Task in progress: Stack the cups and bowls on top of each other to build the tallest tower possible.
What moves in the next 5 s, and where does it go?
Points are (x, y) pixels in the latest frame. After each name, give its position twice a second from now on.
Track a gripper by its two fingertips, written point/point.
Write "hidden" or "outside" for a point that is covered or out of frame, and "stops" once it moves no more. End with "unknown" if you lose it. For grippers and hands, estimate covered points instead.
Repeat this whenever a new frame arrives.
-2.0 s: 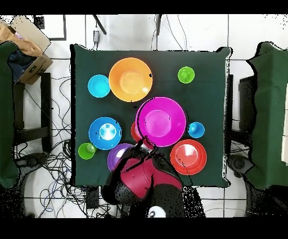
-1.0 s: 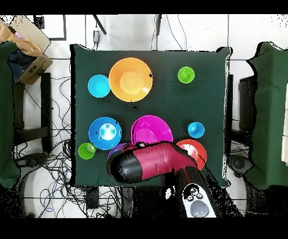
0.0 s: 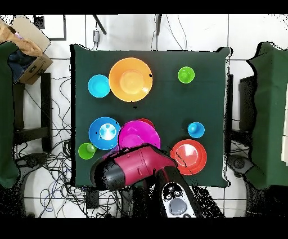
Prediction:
large magenta bowl: (140, 142) (138, 138) (140, 136) (140, 136) (141, 135) (146, 131) (149, 129) (149, 129) (147, 131) (142, 133) (141, 133)
gripper: (123, 154)/(123, 154) (121, 152)/(121, 152) (125, 154)/(125, 154) (127, 154)/(127, 154) (128, 153)/(128, 153) (135, 150)/(135, 150) (137, 148)/(137, 148) (137, 148)/(137, 148) (131, 149)/(131, 149) (125, 150)/(125, 150) (127, 150)/(127, 150)

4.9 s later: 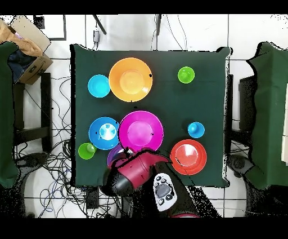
gripper: (127, 150)/(127, 150) (127, 151)/(127, 151) (129, 150)/(129, 150) (130, 150)/(130, 150) (130, 150)/(130, 150) (128, 153)/(134, 147) (130, 153)/(136, 147) (136, 147)/(145, 143) (135, 149)/(145, 143) (134, 142)/(144, 133) (152, 120)/(161, 112)

